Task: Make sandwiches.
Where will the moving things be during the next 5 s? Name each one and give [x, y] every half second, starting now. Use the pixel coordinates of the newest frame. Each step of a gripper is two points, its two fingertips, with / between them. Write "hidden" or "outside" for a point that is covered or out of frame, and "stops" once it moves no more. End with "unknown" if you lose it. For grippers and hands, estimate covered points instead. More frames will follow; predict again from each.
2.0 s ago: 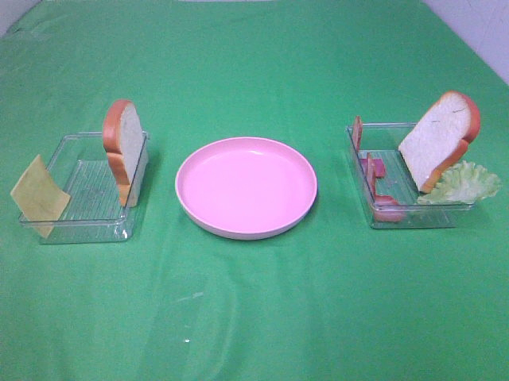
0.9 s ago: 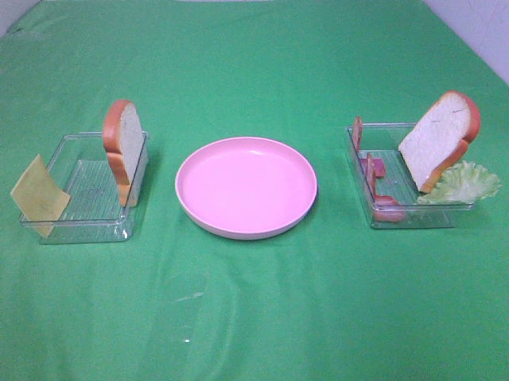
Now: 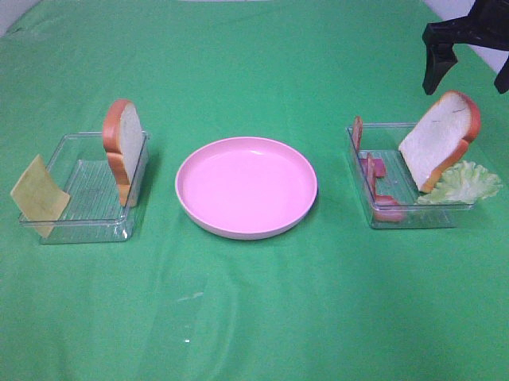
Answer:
white bread slice: [440, 141] [440, 141] [440, 141] [440, 141] [435, 143] [446, 110] [459, 71] [422, 46] [303, 55] [274, 96] [245, 136]
black robot gripper: [428, 94]/[501, 94] [424, 110]/[493, 109] [420, 126]/[485, 125] [425, 129]/[479, 125] [437, 129]/[459, 123] [451, 96]/[469, 90] [465, 55]/[483, 48] [430, 24]/[448, 17] [309, 32]/[327, 26] [278, 77]/[295, 70] [247, 122]/[264, 115]

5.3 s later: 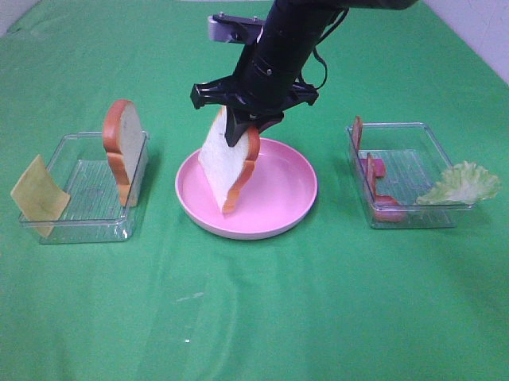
white bread slice: [230, 157] [234, 165] [248, 171] [255, 186] stops
black robot gripper: [231, 146]/[247, 139] [230, 156]/[255, 146] [226, 155]/[287, 138] [255, 133]/[317, 114] [346, 121]/[404, 109] [438, 109]/[492, 104] [452, 145]/[507, 142] [446, 182]/[507, 179] [441, 185]/[505, 183] [453, 189]/[492, 186] [465, 193]/[478, 190]

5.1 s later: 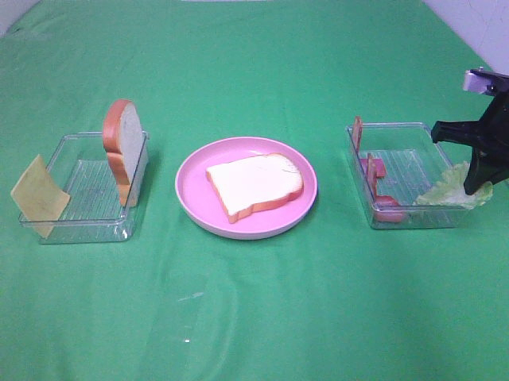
green lettuce leaf: [457, 187] [467, 164] [471, 136] [442, 118] [355, 124] [268, 130] [221, 145] [232, 173] [240, 180] [244, 181] [247, 181]
black robot gripper: [468, 194]/[474, 190] [473, 157]/[478, 154] [474, 124]/[480, 121] [445, 105]/[450, 102] [356, 112]/[361, 109] [267, 119]/[271, 116] [222, 134]/[227, 131] [244, 162]/[249, 159] [264, 159]/[281, 151] [283, 137]/[324, 123] [302, 115]/[366, 94]

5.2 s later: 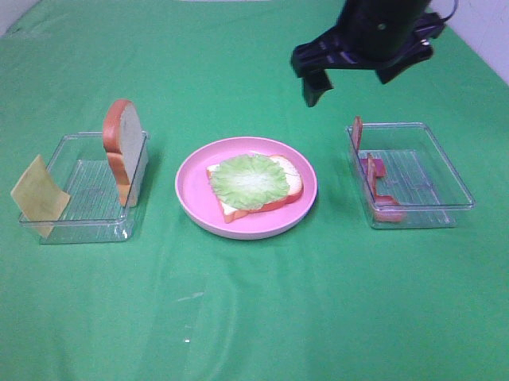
bacon strip: [380, 195] [380, 195] [380, 195] [380, 195] [380, 195] [380, 195] [381, 195] [382, 192] [383, 176] [386, 136] [385, 113]
black robot gripper: [310, 106]/[383, 83] [380, 120]/[458, 109] [370, 121]/[446, 117] [346, 164]/[415, 162] [346, 180]/[405, 179] [353, 179]/[391, 179] [365, 179]/[379, 178] [370, 176]/[375, 174] [376, 159]/[381, 157] [392, 118]/[396, 117] [392, 97]/[397, 95]

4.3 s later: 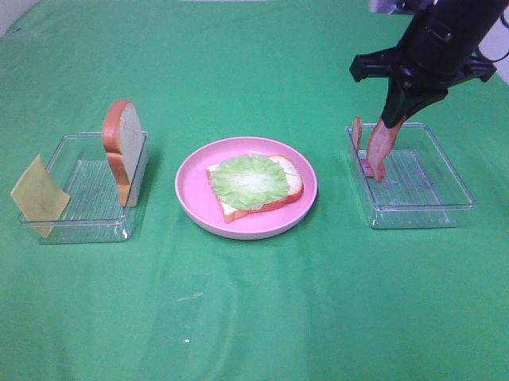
bacon strip: [383, 144] [391, 118] [341, 112] [267, 121] [227, 145] [212, 162] [225, 172] [230, 174] [237, 172] [242, 179] [242, 179]
black robot gripper: [387, 127]/[392, 125] [400, 101]/[405, 99] [347, 97]/[352, 95] [273, 108]/[278, 106] [232, 130]/[237, 128] [222, 149]/[227, 146] [248, 163]/[253, 160] [255, 166]/[260, 163] [255, 167]/[266, 160] [233, 177]/[292, 147] [242, 159]/[303, 128]

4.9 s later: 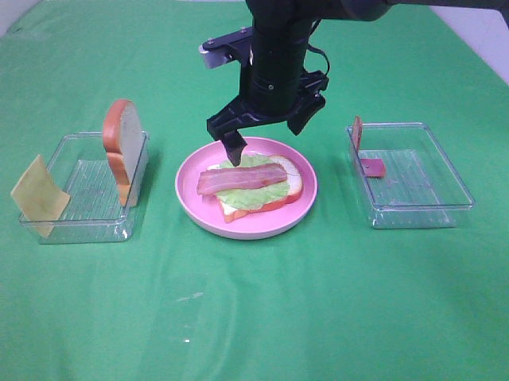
bacon strip: [364, 152] [364, 152] [364, 152] [364, 152] [364, 152] [364, 152] [364, 152] [363, 135] [362, 109] [330, 100] [263, 115]
black robot gripper: [236, 166]/[296, 134] [283, 113]/[347, 89] [299, 120]/[363, 102] [313, 130]/[376, 119] [327, 140]/[387, 133] [337, 138]/[376, 134] [351, 140]/[360, 138] [361, 121]/[366, 120] [367, 93]/[371, 92] [335, 82]/[340, 81] [265, 97]/[270, 95]

